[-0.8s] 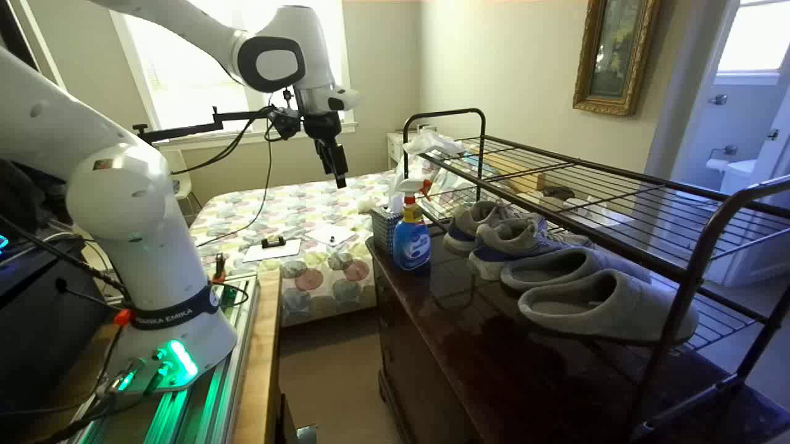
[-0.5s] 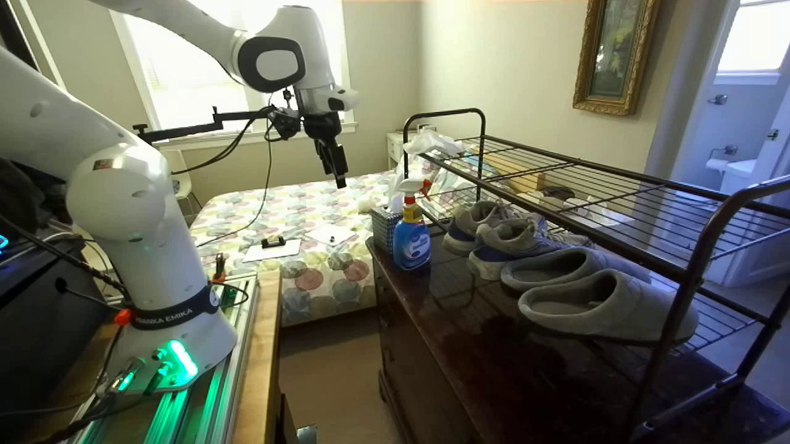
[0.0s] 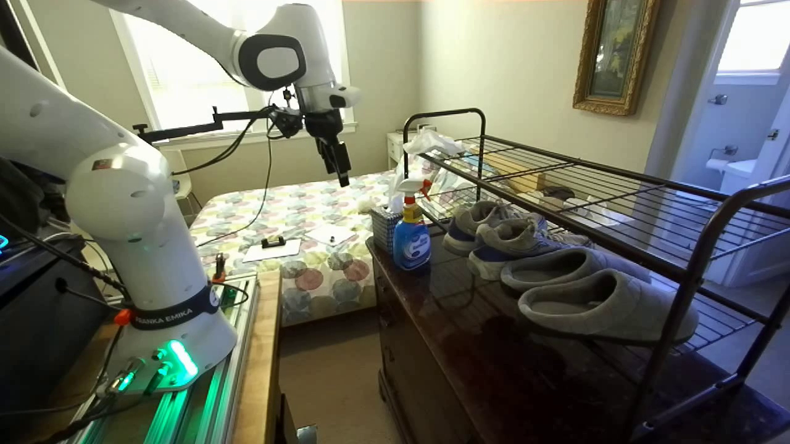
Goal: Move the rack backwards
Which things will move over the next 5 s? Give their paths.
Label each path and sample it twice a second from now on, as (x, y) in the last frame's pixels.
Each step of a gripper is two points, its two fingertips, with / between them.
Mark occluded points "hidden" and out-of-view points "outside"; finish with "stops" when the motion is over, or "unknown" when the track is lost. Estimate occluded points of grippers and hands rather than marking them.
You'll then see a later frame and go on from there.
gripper: (346, 185)/(334, 173) (409, 146)/(386, 149) (457, 117)/(427, 130) (470, 118)/(438, 132) (474, 105)/(443, 125) (482, 111)/(454, 131) (497, 118)/(473, 137) (496, 136)/(471, 154) (493, 145)/(467, 162) stops

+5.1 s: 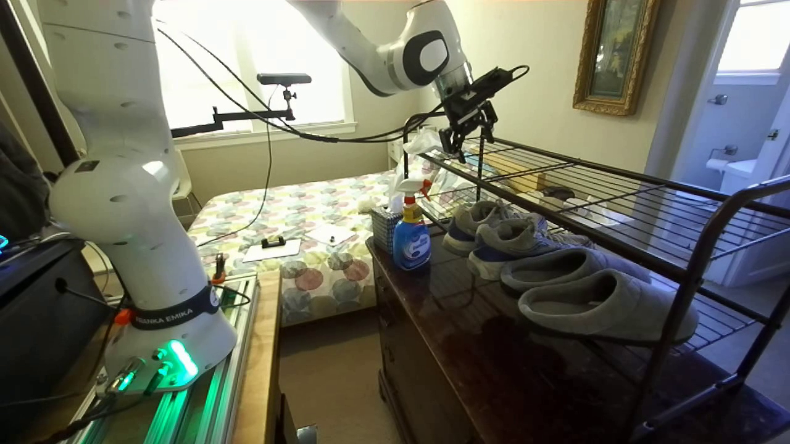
gripper: (490, 143)/(464, 162) (489, 148)/(463, 166) (488, 146)/(462, 163) (493, 150)/(466, 163) (492, 159)/(465, 171) (490, 162)/(472, 170) (490, 162)/(473, 170) (490, 162)/(473, 169) (496, 159)/(478, 167) (497, 159)/(479, 167) (504, 145)/(476, 158)

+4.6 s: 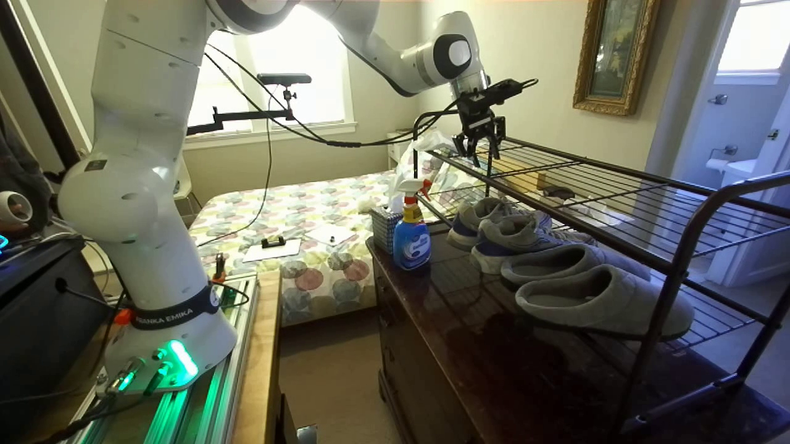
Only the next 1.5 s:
gripper: (497, 159)/(479, 167) (505, 141)/(478, 155) (527, 109)/(495, 129) (569, 78)/(532, 110)

